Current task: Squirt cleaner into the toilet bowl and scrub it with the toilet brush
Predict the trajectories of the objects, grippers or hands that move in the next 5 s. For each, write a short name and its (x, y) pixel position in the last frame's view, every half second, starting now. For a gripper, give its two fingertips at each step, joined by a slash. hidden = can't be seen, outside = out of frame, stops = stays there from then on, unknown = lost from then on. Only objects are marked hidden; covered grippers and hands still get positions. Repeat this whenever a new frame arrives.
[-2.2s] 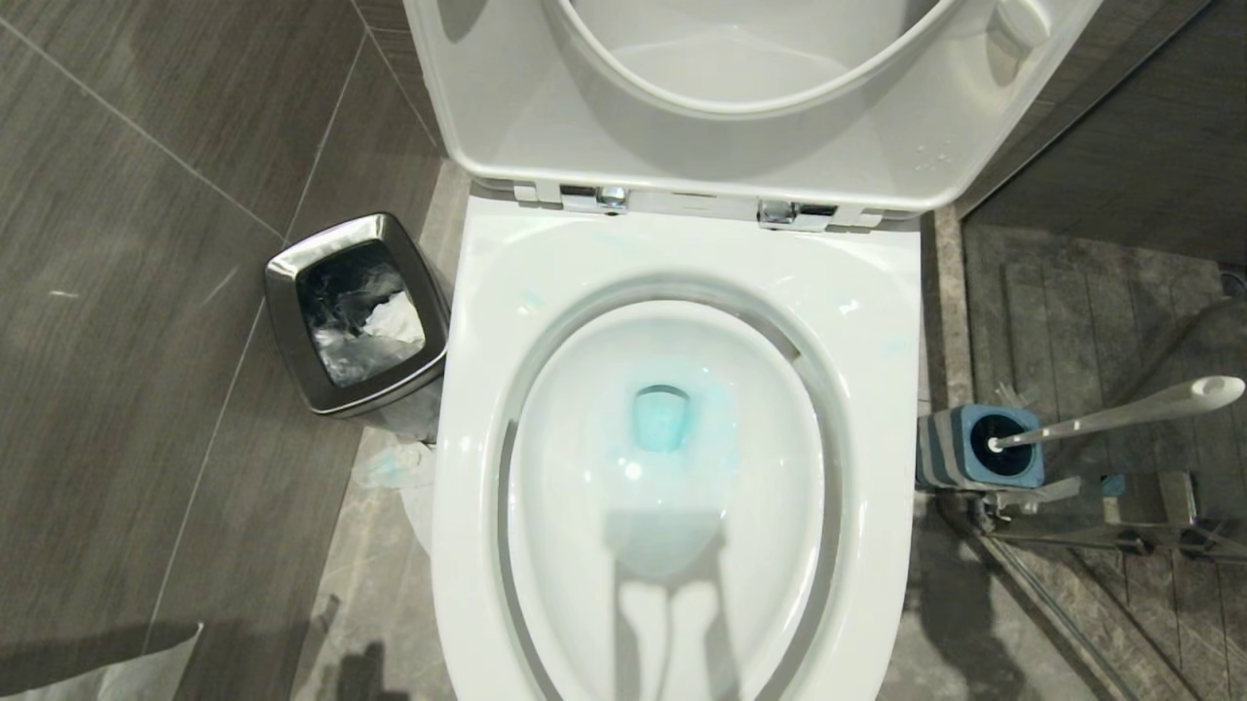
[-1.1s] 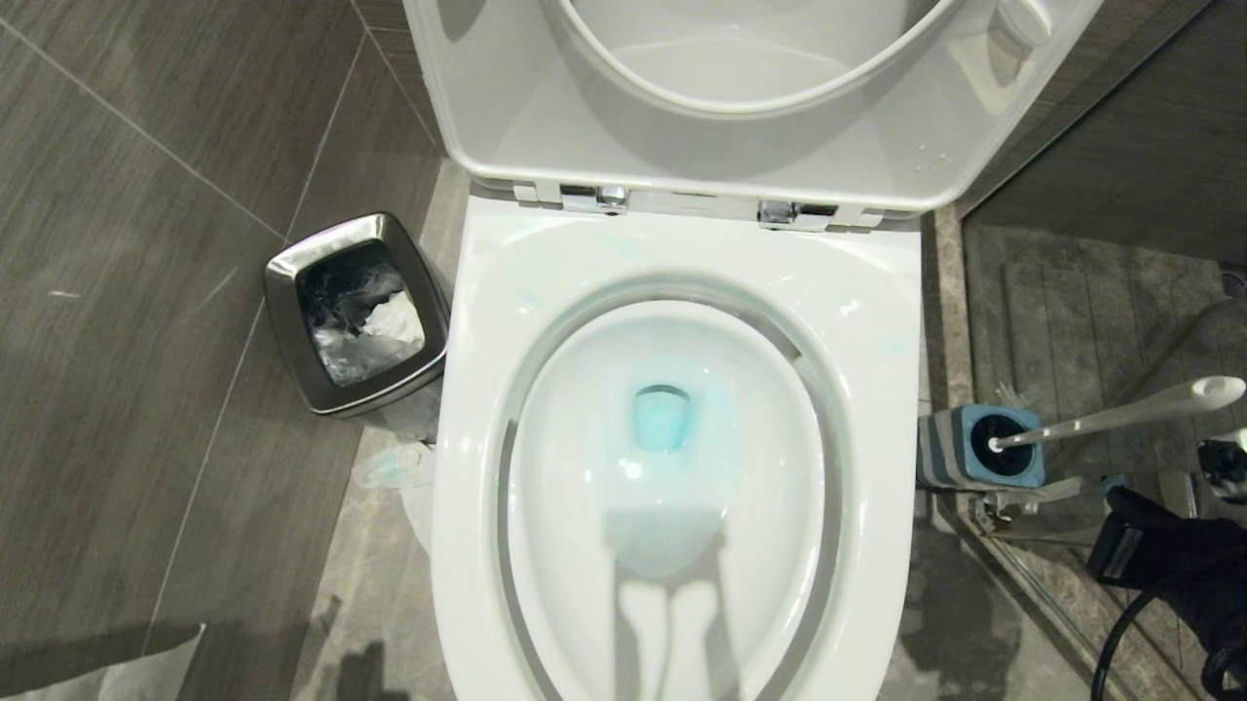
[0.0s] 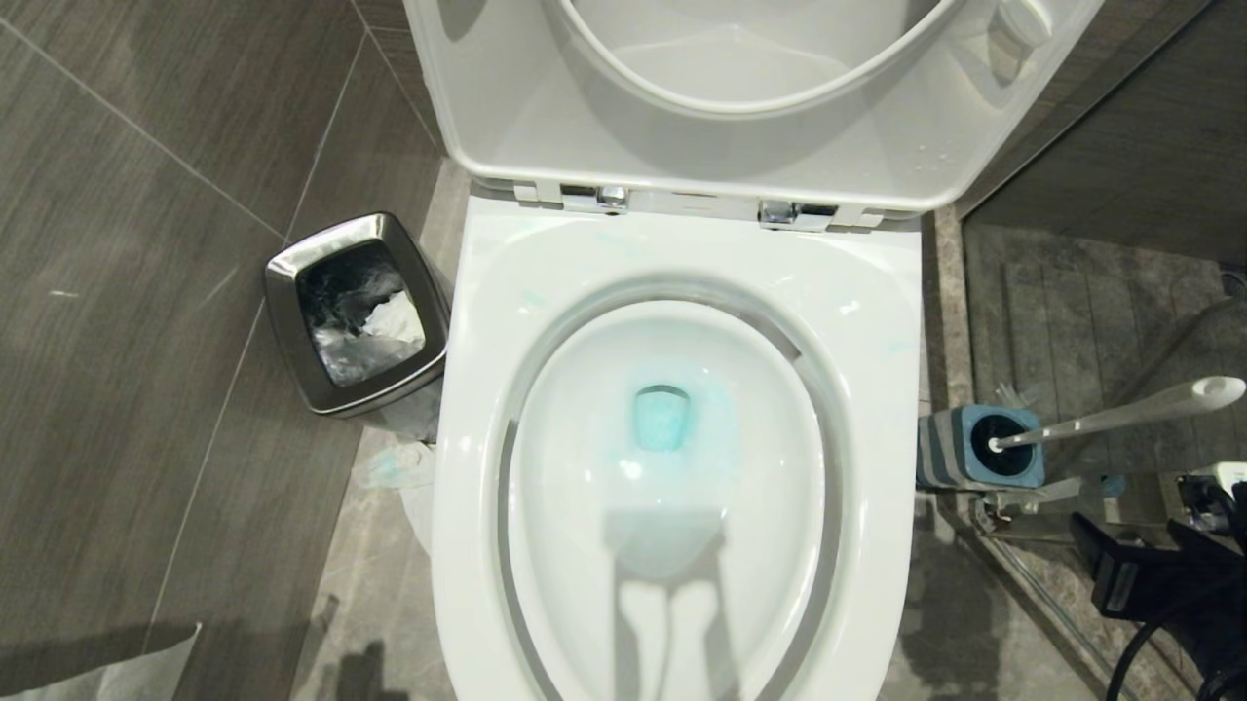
toilet brush with white handle and black bristles: (1099, 423) (1099, 423) (1099, 423) (1081, 418) (1072, 409) (1068, 404) (1068, 391) (1076, 378) (1094, 359) (1121, 337) (1150, 327)
robot's right gripper: (1076, 526)/(1171, 536) (1085, 510)/(1209, 516) (1051, 455)/(1169, 461) (1037, 408)/(1153, 415) (1025, 382)/(1138, 387) (1043, 370)/(1120, 374) (1074, 372)/(1088, 373) (1081, 369)/(1095, 370) (1105, 347)/(1119, 348) (1146, 313)/(1163, 313) (1214, 278)/(1232, 279)

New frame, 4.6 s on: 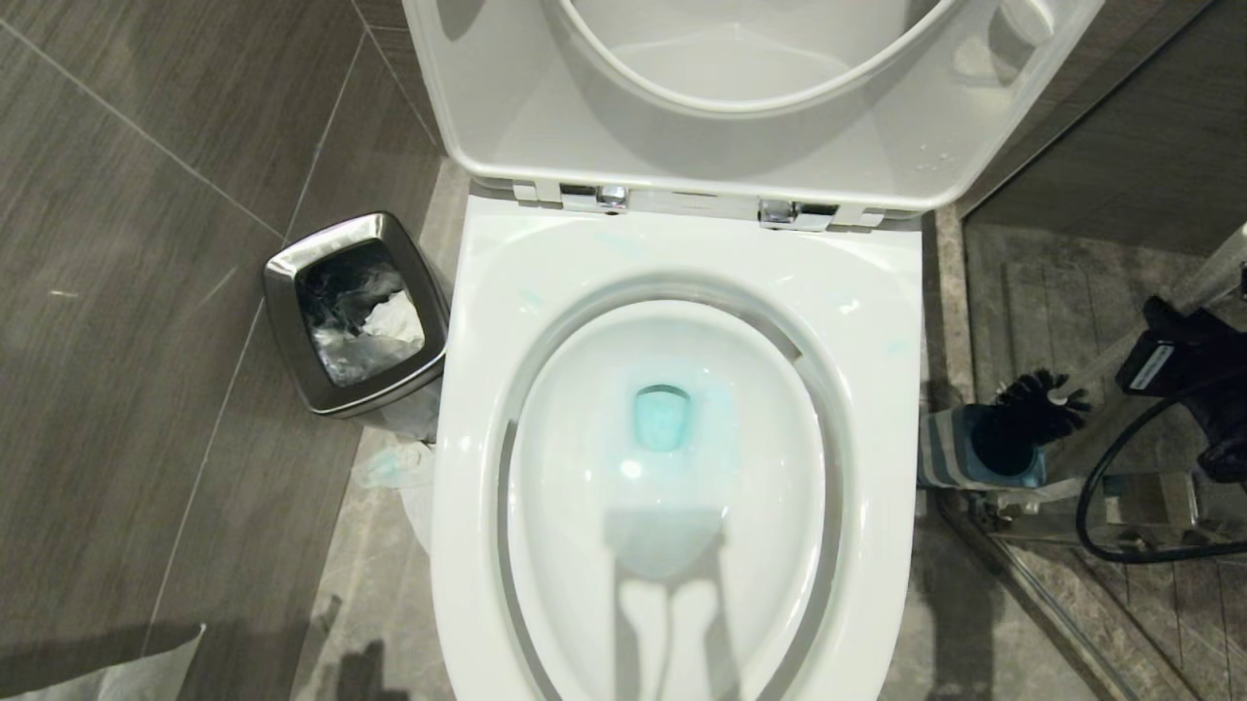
toilet brush with white handle and black bristles: (1126, 333) (1155, 326) (1166, 310) (1168, 291) (1172, 272) (1183, 254) (1193, 236) (1187, 223) (1146, 218) (1089, 186) (988, 185)
robot's right gripper: (1159, 306)/(1176, 307) (1230, 271)/outside outside outside outside outside outside outside outside outside outside

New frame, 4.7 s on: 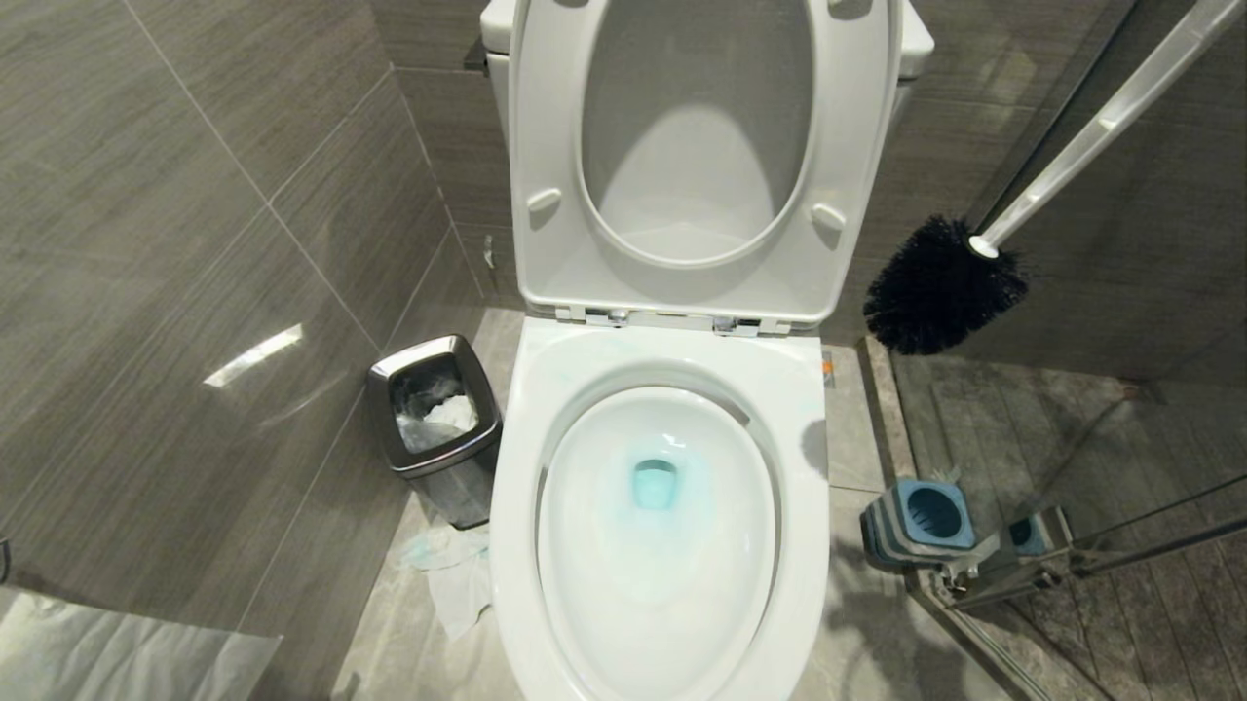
toilet brush with white handle and black bristles: (1062, 171) (923, 198) (784, 224) (708, 336) (676, 395) (665, 395) (673, 337) (666, 348) (654, 391) (658, 383) (668, 364)
robot's right gripper: outside (1016, 14)/(1032, 17) (793, 174)/(807, 174) (707, 310)/(718, 309) (672, 385)/(682, 384) (662, 380)/(672, 379) (684, 297)/(696, 297) (669, 323)/(680, 322) (651, 378)/(662, 377) (644, 399)/(654, 398) (672, 336)/(683, 336)

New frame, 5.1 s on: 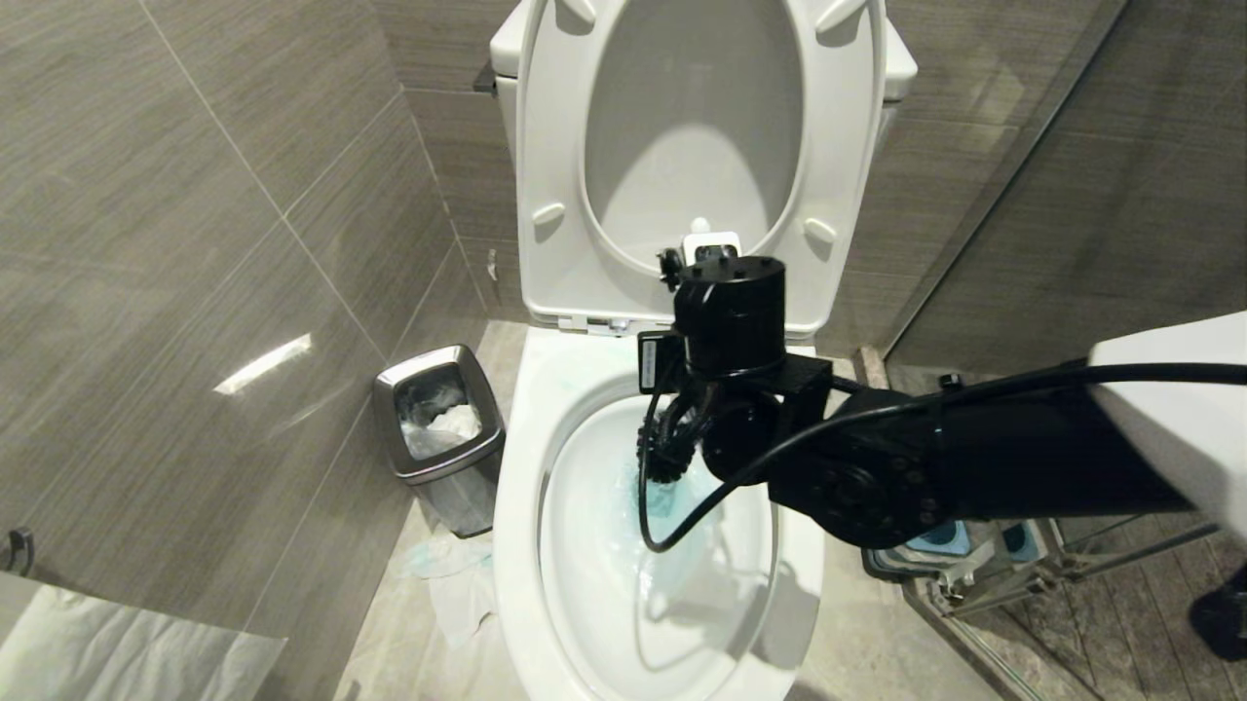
toilet brush with white handle and black bristles: (674, 352) (684, 369) (694, 385) (670, 375) (616, 386) (612, 435) (680, 478) (739, 429) (703, 367) (642, 352) (599, 406)
robot's right gripper: (681, 326)/(693, 326) (721, 339)/(733, 339) (705, 374)/(715, 374) (682, 338)/(692, 339) (598, 348)/(609, 348) (580, 389)/(592, 388) (686, 455)/(699, 453) (765, 383)/(778, 384) (712, 337)/(723, 338) (643, 323)/(653, 323) (593, 368)/(604, 368)

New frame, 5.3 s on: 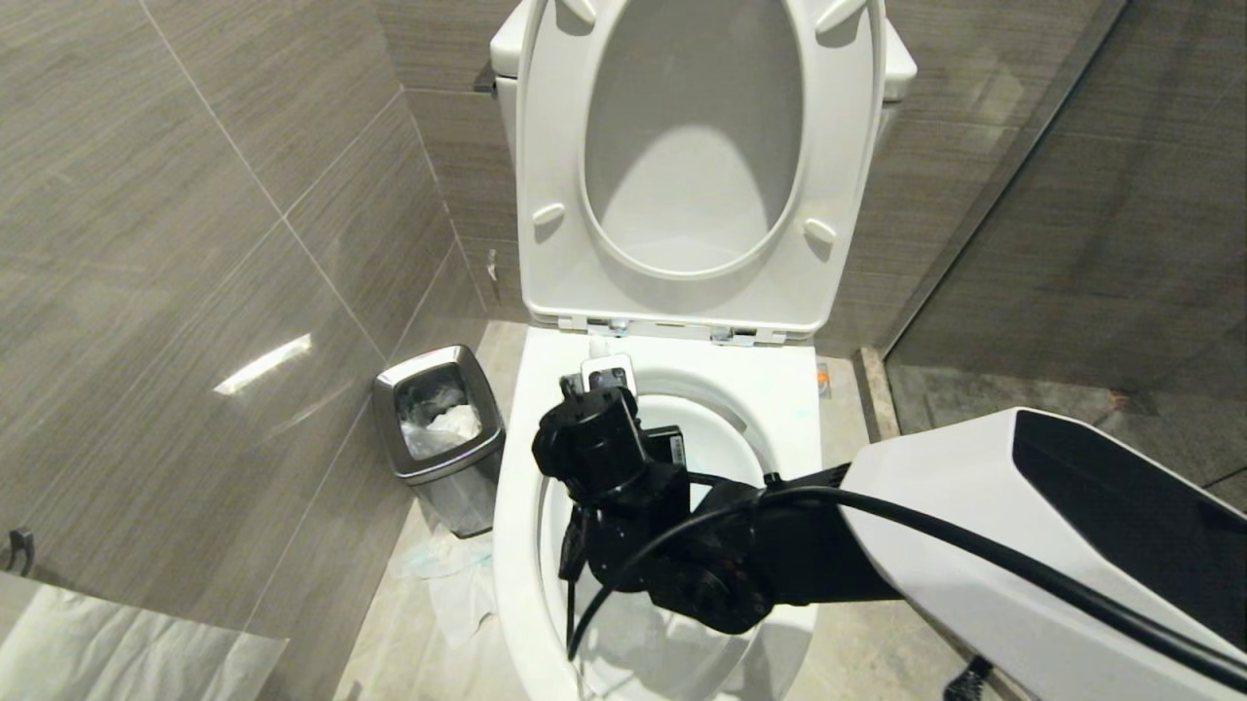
toilet brush with white handle and black bristles: (610, 456) (696, 417) (683, 389) (666, 408) (659, 404) (663, 369) (671, 322) (664, 351) (654, 398) (651, 418) (657, 396)
robot's right gripper: (618, 429)/(628, 427) (705, 396)/(716, 397) (683, 359)/(694, 360) (673, 385)/(683, 385) (659, 396)/(669, 397) (675, 325)/(686, 326) (681, 301)/(693, 303) (673, 328)/(684, 329) (658, 376)/(668, 377) (653, 397)/(663, 397) (658, 375)/(668, 375)

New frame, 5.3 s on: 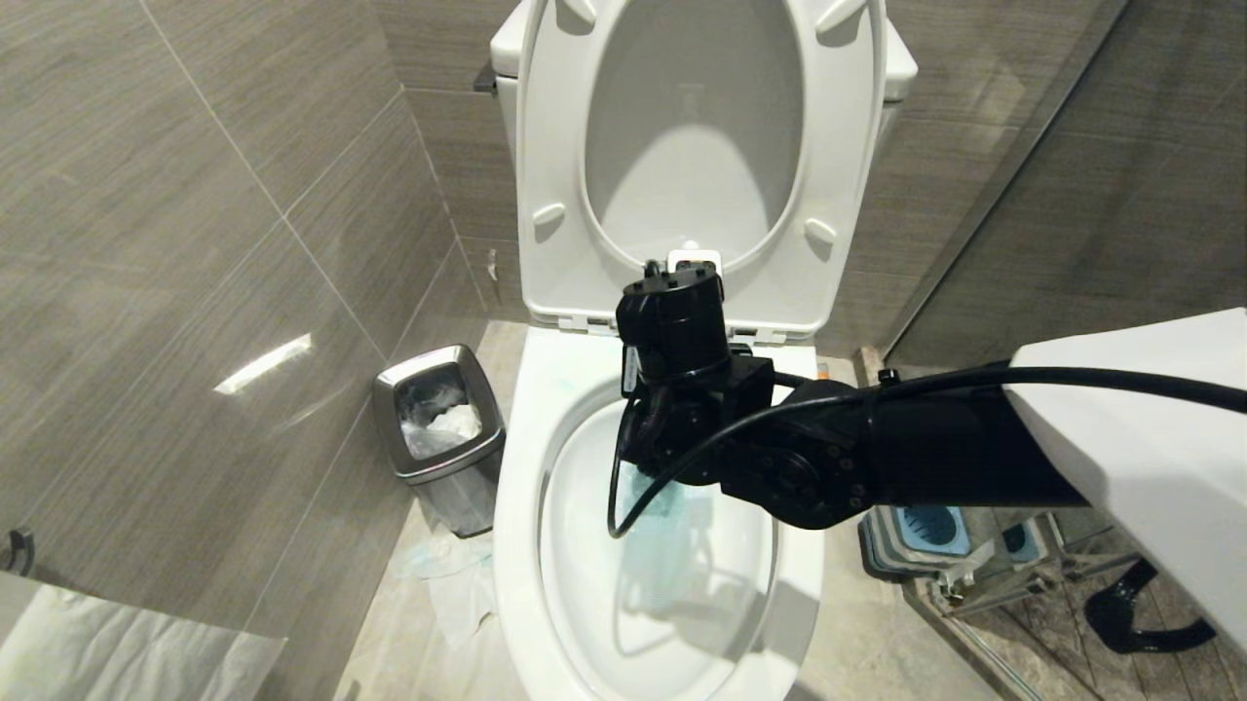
toilet brush with white handle and black bristles: (668, 362) (683, 351) (680, 358) (680, 349) (663, 348) (635, 362) (608, 377) (596, 391) (605, 401) (631, 414) (666, 425)
robot's right gripper: (675, 340)/(686, 341) (693, 324)/(704, 324) (689, 341)/(700, 342) (687, 327)/(698, 328) (667, 321)/(677, 322) (633, 336)/(644, 336) (604, 350)/(614, 350) (590, 360)/(601, 359) (600, 373)/(612, 372) (635, 383)/(648, 382) (669, 392)/(682, 390)

